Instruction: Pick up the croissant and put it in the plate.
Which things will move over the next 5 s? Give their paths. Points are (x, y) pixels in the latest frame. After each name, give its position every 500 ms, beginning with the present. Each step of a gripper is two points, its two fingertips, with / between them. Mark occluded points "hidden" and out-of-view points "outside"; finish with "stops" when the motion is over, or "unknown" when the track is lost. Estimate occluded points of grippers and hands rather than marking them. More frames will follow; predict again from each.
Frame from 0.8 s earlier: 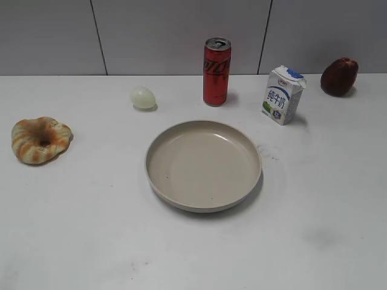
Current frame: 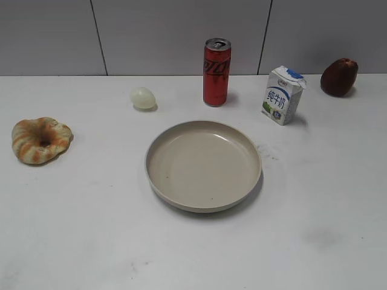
ring-shaped croissant: (41, 140) (41, 140) (41, 140) (42, 141) (37, 144) (93, 131) (171, 152) (211, 169) stops
robot's left gripper: outside outside outside/(15, 115) (17, 131)/(45, 139) (22, 143)/(39, 147) (65, 125)/(73, 127) (197, 149)/(203, 156) (188, 151)/(210, 174) (135, 111)/(159, 125) (13, 91)/(44, 96) outside

